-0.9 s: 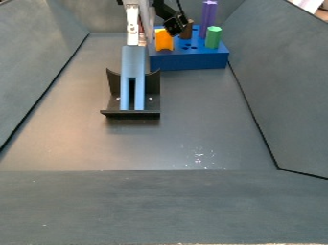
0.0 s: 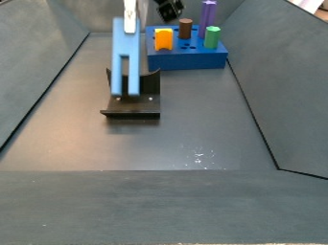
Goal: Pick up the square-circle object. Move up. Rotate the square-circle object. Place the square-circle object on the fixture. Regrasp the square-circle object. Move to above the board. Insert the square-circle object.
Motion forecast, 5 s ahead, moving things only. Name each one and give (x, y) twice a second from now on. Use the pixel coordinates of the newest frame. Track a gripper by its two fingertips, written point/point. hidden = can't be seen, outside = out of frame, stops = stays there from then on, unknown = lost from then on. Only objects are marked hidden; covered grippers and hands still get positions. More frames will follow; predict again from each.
light blue square-circle object: (126, 54) (115, 28) (104, 5) (96, 2) hidden hidden hidden hidden hidden hidden hidden
gripper: (132, 39)/(130, 29) (124, 8)/outside outside outside outside outside outside outside outside outside outside

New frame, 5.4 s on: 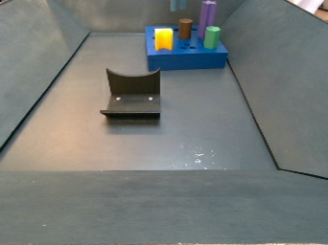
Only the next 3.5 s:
light blue square-circle object: (178, 2) (189, 3) (198, 5) (200, 7) (200, 10) stops
gripper: outside outside outside outside outside outside outside/(207, 1) (204, 2)/(206, 6)

